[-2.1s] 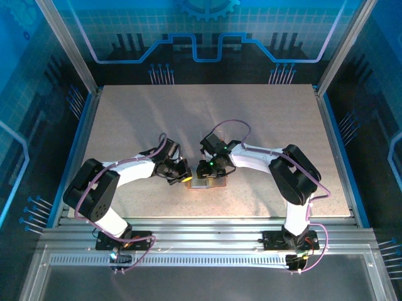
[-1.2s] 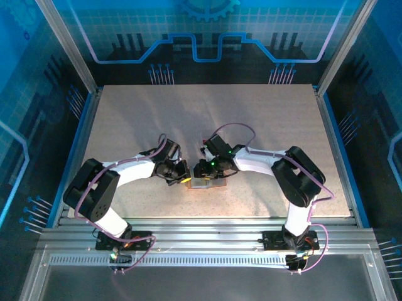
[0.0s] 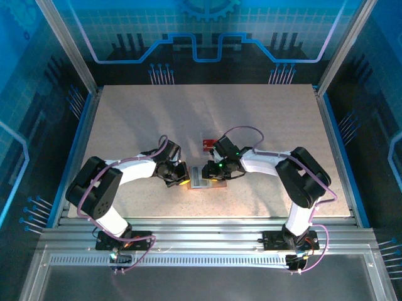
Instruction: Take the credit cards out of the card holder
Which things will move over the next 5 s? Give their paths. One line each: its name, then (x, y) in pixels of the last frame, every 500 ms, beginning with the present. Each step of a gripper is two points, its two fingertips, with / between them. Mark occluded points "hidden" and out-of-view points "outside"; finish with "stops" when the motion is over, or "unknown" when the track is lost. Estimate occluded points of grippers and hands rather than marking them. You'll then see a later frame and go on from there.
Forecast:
robot's left gripper: (188, 181)/(188, 181) (190, 173)/(192, 172) (194, 176)/(199, 173) (196, 176)/(201, 172) (198, 175)/(202, 172) (200, 173)/(205, 169) (209, 171)/(216, 167) (215, 175)/(222, 171) (216, 175)/(224, 172) (210, 173)/(216, 169) (197, 175)/(204, 171)
robot's right gripper: (204, 177)/(209, 178) (204, 177)/(209, 178) (204, 177)/(209, 179) (205, 177)/(209, 179) (205, 176)/(210, 178) (210, 173)/(215, 174) (222, 171)/(228, 173) (228, 173)/(234, 174) (230, 172)/(236, 173) (223, 171)/(228, 173) (207, 168)/(213, 169)

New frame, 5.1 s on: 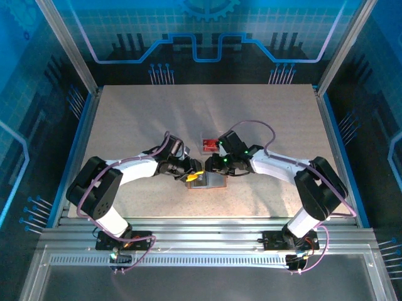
robot's left gripper: (197, 176)/(202, 172) (198, 175)/(199, 174) (197, 176)/(199, 176) (196, 177)/(197, 176) (196, 177)/(196, 177) (196, 177)/(196, 177) (195, 178)/(196, 177) (195, 178)/(196, 177) (195, 178)/(196, 177) (194, 174)/(196, 173) (193, 177)/(193, 177)

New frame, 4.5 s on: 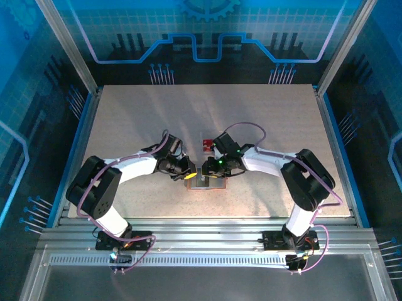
robot's right gripper: (204, 174)/(209, 175) (206, 174)/(210, 175) (205, 173)/(210, 174) (206, 176)/(211, 178) (206, 176)/(209, 178) (207, 177)/(209, 178) (208, 177)/(208, 177) (213, 175)/(213, 175) stops

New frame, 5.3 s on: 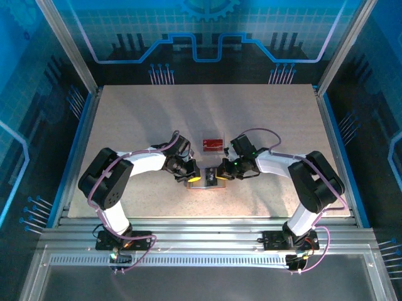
black credit card: (212, 177) (213, 177) (214, 177) (213, 177) (212, 177) (213, 176) (216, 171) (219, 164) (219, 154) (217, 145) (215, 140)
robot's left gripper: (198, 179)/(199, 178) (198, 179)/(199, 178) (198, 178)/(199, 178) (197, 178)/(199, 177) (197, 178)/(198, 178) (197, 177)/(198, 177) (193, 173)/(195, 172) (189, 175)/(194, 173) (187, 178)/(193, 175) stops
robot's right gripper: (217, 176)/(217, 176) (219, 176)/(219, 176) (220, 176)/(220, 176) (217, 176)/(218, 176) (217, 177)/(218, 177) (216, 177)/(217, 177) (220, 171)/(220, 171) (224, 163)/(224, 163) (225, 156)/(225, 156) (219, 142)/(219, 142) (216, 130)/(216, 130)

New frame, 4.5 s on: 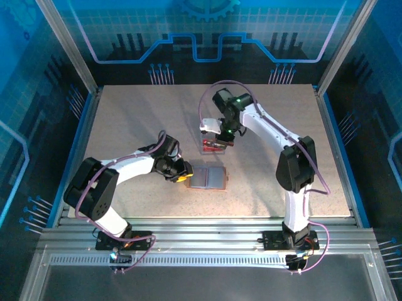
black credit card: (217, 145) (215, 140) (214, 135) stops
robot's right gripper: (219, 143)/(219, 143) (216, 130)/(216, 130) (216, 133)/(216, 133) (215, 137)/(215, 134) (213, 133)/(214, 126) (214, 140)/(216, 128) (214, 136)/(216, 124) (212, 135)/(215, 122) (207, 148)/(215, 140) (202, 162)/(209, 163) (197, 171)/(202, 173)

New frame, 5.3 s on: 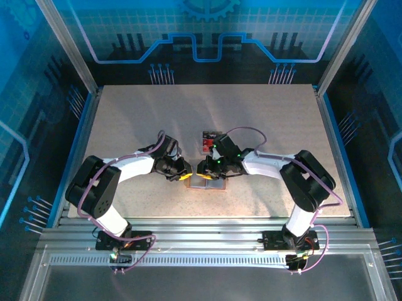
robot's left gripper: (188, 175)/(191, 174) (189, 175)/(190, 175) (190, 175)/(190, 174) (190, 175)/(192, 174) (195, 177)/(198, 175) (195, 177)/(198, 175) (195, 177)/(200, 174) (196, 177)/(202, 173) (196, 178)/(203, 174) (197, 178)/(204, 173) (199, 175)/(206, 171)
robot's right gripper: (198, 173)/(202, 175) (198, 178)/(202, 180) (197, 177)/(200, 178) (201, 180)/(204, 181) (203, 180)/(205, 181) (205, 181)/(207, 182) (206, 181)/(207, 182) (206, 181)/(207, 182) (206, 181)/(208, 182) (206, 181)/(208, 182) (209, 174)/(212, 176)

